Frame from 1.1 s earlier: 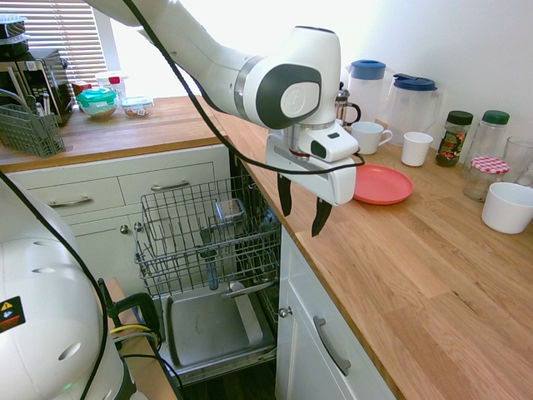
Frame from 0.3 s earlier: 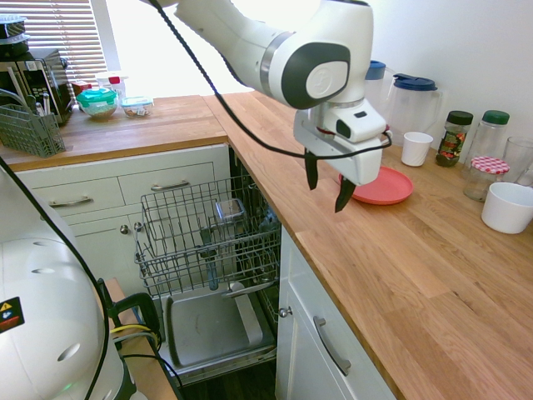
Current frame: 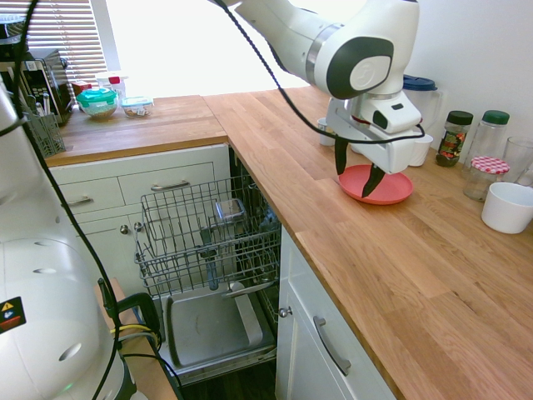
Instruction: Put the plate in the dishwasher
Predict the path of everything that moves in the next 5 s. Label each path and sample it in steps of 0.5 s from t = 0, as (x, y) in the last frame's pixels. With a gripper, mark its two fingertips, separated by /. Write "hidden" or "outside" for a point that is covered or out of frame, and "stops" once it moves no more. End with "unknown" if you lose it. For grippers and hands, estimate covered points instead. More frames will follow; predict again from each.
red plate: (376, 184) (376, 184) (376, 184) (376, 184) (376, 184) (376, 184) (381, 179) (378, 161) (321, 126) (255, 133) (219, 146)
gripper: (367, 194)/(344, 172) (393, 199)/(375, 176) (400, 204)/(386, 179) (404, 207)/(389, 182) (403, 208)/(391, 188) (400, 206)/(395, 197) (399, 201)/(398, 198) (415, 164)/(415, 164) (335, 97)/(335, 97) (264, 107)/(264, 107) (227, 116)/(227, 116)

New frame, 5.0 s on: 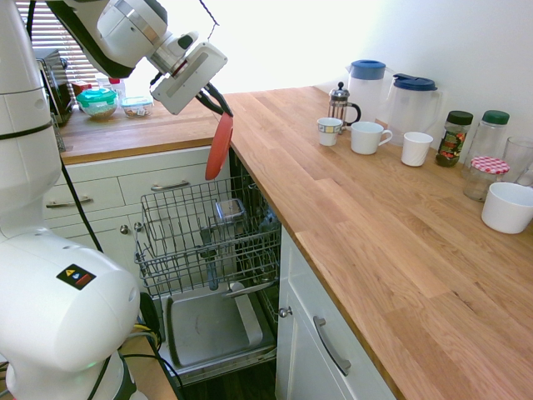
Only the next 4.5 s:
red plate: (219, 146) (202, 153) (190, 160) (189, 183) (190, 197) (192, 207) (193, 215) stops
gripper: (227, 116)/(227, 116) (207, 114)/(207, 114) (189, 131)/(189, 131) (188, 154)/(188, 154) (190, 169)/(190, 169) (193, 181)/(193, 181) (192, 188)/(192, 188) (191, 188)/(190, 191) (192, 181)/(183, 192) (183, 166)/(167, 181)

